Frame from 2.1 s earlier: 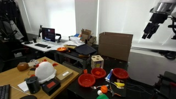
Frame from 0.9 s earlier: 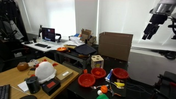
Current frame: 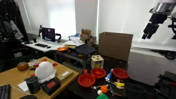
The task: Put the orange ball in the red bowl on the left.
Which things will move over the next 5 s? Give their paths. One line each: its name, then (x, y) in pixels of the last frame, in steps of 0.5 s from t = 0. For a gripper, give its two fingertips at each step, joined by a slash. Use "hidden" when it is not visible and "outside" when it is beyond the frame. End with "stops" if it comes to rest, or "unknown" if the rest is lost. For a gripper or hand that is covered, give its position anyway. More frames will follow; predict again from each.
gripper: (147, 38)/(143, 39) (143, 39)/(139, 39) (134, 42)/(130, 43) (129, 49)/(125, 50) (126, 57)/(123, 59) (123, 63)/(122, 67) (120, 69)/(121, 74) (115, 70)/(116, 76) (114, 74)/(115, 81) (114, 81)/(116, 88) (110, 80)/(111, 86)

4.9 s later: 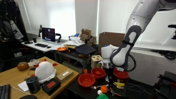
orange ball: (104, 89) (104, 89) (104, 89) (104, 89) (103, 88) (101, 87) (100, 87) (99, 87) (98, 87) stops
gripper: (110, 80)/(111, 87) (109, 81)/(110, 87) (107, 84)/(108, 90) (105, 85)/(107, 92) (104, 85)/(106, 92) (102, 85)/(105, 91) (102, 85)/(104, 90) (101, 84)/(103, 87) (100, 80)/(102, 87) (100, 79)/(102, 85) (99, 77)/(100, 83)

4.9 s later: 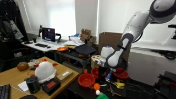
orange ball: (97, 87) (96, 87) (96, 87) (96, 87) (96, 87) (96, 87) (96, 87) (96, 85) (97, 81) (98, 77) (98, 74)
small white ball: (98, 93) (98, 93) (98, 93) (98, 93) (98, 93) (97, 93) (96, 94) (94, 96) (92, 98) hidden hidden
gripper: (99, 77)/(100, 83) (99, 77)/(100, 83) (100, 79)/(99, 85) (98, 80)/(97, 85) (98, 81)/(97, 86) (98, 84)/(97, 89) (97, 86)/(97, 88) (97, 85)/(96, 87) (97, 80)/(96, 81) (100, 75)/(99, 77) (99, 73)/(99, 74)

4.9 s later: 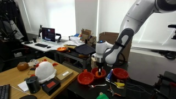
orange ball: (99, 74) (97, 75) (95, 76) (93, 75) (91, 74) (90, 74) (88, 78) (86, 77) (88, 76) (86, 73) (86, 74)
gripper: (100, 73)/(99, 75) (98, 72)/(98, 74) (95, 75)/(95, 76) (92, 74)/(92, 75) (90, 70)/(90, 72) (91, 73)/(90, 75) (89, 78)/(88, 79) (87, 76)/(87, 78) (88, 75)/(88, 76) (87, 72)/(87, 73) (86, 71)/(86, 74)

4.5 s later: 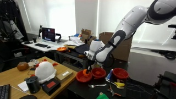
orange ball: (86, 72) (86, 74) (85, 75) (84, 76) (84, 76) (86, 77) (87, 77) (86, 77) (84, 77) stops
gripper: (87, 71)/(87, 73) (86, 71)/(86, 74) (87, 70)/(86, 76) (88, 71)/(87, 77) (89, 74)/(90, 81) (90, 77)/(92, 84) (91, 78)/(94, 85) (92, 76)/(94, 83) (98, 69)/(100, 74) (108, 56)/(109, 61) (117, 47)/(115, 51)

